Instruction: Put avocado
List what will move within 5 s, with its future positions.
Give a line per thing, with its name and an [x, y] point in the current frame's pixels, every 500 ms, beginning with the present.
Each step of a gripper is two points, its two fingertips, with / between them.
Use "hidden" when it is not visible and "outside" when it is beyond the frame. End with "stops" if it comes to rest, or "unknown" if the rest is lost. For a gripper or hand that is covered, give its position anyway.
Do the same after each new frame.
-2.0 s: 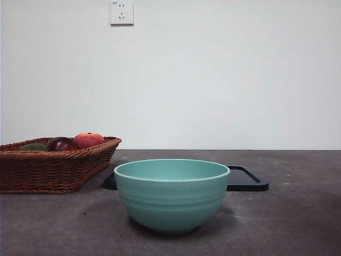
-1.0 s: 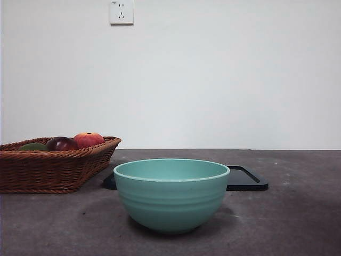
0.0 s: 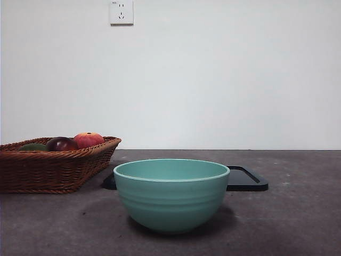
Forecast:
green avocado: [34, 155] [34, 155] [34, 155] [34, 155] [34, 155] [34, 155] [34, 155] [34, 155] [34, 155] [34, 155] [38, 141]
left gripper: outside outside outside outside outside outside [0, 43]/[30, 35] [2, 107]/[54, 100] [8, 167]/[62, 164] [12, 176]/[62, 174] [22, 158]/[59, 157]

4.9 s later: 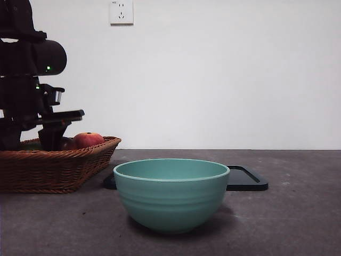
green avocado: [33, 155] [59, 88] [136, 101] [166, 164] [167, 185] [167, 189] [174, 192] [174, 192] [174, 192] [173, 192] [174, 189]
left gripper: [18, 174]/[51, 172] [40, 97]/[89, 99] [112, 109]/[172, 113] [145, 173]/[198, 182] [144, 194]/[200, 199] [136, 171]/[203, 165] [128, 105]/[187, 88] outside outside outside outside
right gripper: outside outside outside outside outside outside outside outside outside [201, 148]/[256, 163] [205, 187]/[235, 189]

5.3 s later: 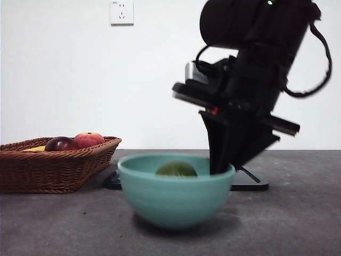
green avocado: [176, 185] [174, 145] [174, 159] stops
teal bowl: [176, 190] [172, 147] [175, 161] stops
right gripper: [214, 185]/[221, 184] [204, 142]/[210, 142] [200, 133]/[221, 135] [227, 52]/[280, 57] outside outside outside outside outside outside outside

